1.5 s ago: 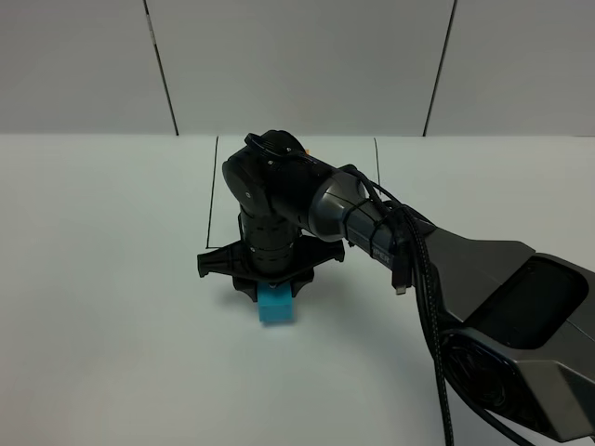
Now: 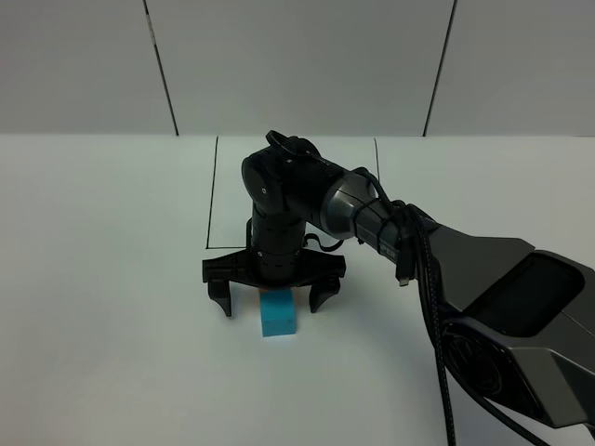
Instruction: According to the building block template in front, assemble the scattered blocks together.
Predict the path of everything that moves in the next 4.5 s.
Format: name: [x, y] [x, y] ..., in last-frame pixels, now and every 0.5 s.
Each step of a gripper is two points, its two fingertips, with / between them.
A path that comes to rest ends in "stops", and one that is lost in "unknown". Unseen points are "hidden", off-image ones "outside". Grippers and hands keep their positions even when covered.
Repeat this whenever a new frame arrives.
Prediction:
black robot gripper: [229, 316]/[312, 312] [333, 266]/[418, 264] [459, 215]/[544, 216] outside outside outside outside outside outside outside

